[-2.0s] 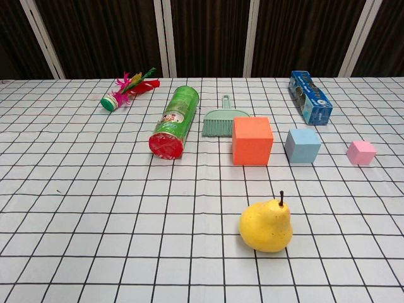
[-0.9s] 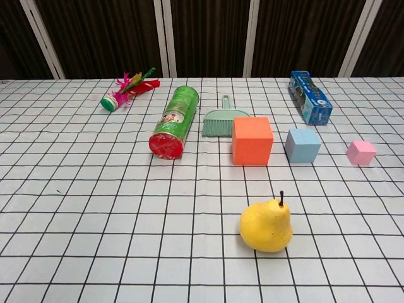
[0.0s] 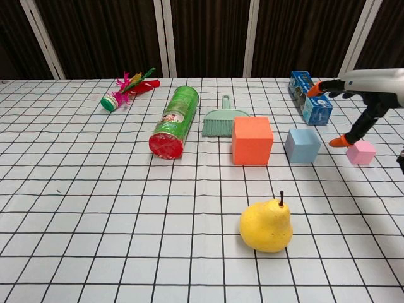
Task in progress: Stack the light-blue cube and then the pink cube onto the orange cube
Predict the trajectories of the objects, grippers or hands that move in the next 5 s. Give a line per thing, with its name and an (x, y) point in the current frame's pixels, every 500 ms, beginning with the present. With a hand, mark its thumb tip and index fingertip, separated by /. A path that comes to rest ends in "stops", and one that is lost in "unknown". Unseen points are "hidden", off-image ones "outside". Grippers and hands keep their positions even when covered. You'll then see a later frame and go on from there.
light-blue cube: (302, 145) (302, 145) (302, 145) (302, 145) (302, 145) (302, 145) (302, 146) (303, 146) (303, 141) (304, 122) (290, 108)
robot hand with orange fingertips: (330, 144)/(307, 95) (298, 145)/(282, 107) (307, 145)/(294, 112) (312, 156)/(299, 128) (311, 154)/(298, 128) (308, 152)/(297, 128) (308, 154)/(298, 130) (310, 153)/(302, 131) (308, 147)/(302, 126) (309, 128)/(304, 106) (294, 113)/(289, 91)

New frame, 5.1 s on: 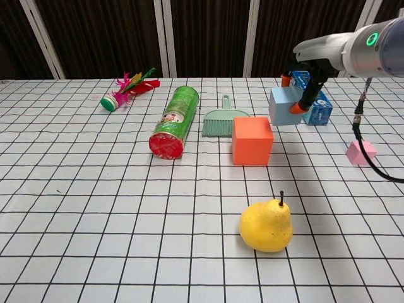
light-blue cube: (287, 105) (270, 108) (259, 110) (249, 113) (247, 115) (249, 115) (251, 113) (254, 114) (252, 115) (251, 116) (254, 114)
robot hand with orange fingertips: (290, 110)/(285, 89) (275, 113)/(269, 90) (263, 114)/(256, 93) (252, 118)/(247, 97) (249, 118)/(244, 98) (251, 119)/(246, 98) (254, 117)/(249, 96) (257, 118)/(251, 98) (256, 119)/(250, 99) (254, 121)/(249, 100) (255, 118)/(243, 86)

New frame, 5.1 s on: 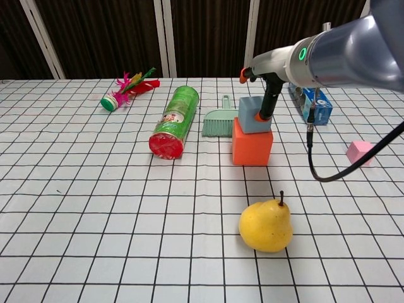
robot hand with orange fingertips: (256, 118)/(242, 83) (260, 123)/(244, 88) (302, 132)/(280, 91) (346, 142)/(322, 97) (369, 149)/(347, 112) (374, 156)/(356, 127) (373, 158)/(359, 135) (372, 157)/(360, 139) (368, 156)/(359, 142) (365, 156)/(356, 142) (363, 154)/(357, 142)

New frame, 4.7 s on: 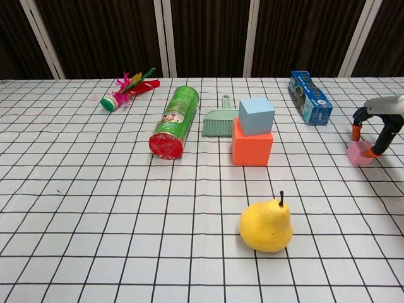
pink cube: (360, 153) (360, 153) (357, 139) (350, 112) (320, 90) (294, 84) (275, 88) (263, 91) (257, 91) (257, 93) (258, 95)
robot hand with orange fingertips: (364, 155)/(355, 142) (363, 154)/(357, 142) (359, 141)/(353, 129) (352, 112)/(346, 101) (322, 90)/(315, 78) (294, 84)/(288, 72) (275, 87)/(270, 76) (262, 90)/(258, 78) (256, 90)/(252, 79) (256, 93)/(252, 81) (256, 94)/(252, 82)

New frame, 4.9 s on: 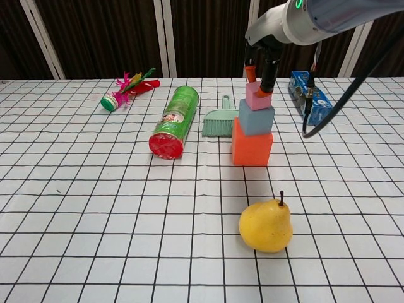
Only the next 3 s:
robot hand with orange fingertips: (257, 95)/(252, 83) (254, 93)/(250, 81) (254, 92)/(248, 82) (274, 97)/(255, 72) (310, 103)/(281, 64) (392, 109)/(360, 63) outside

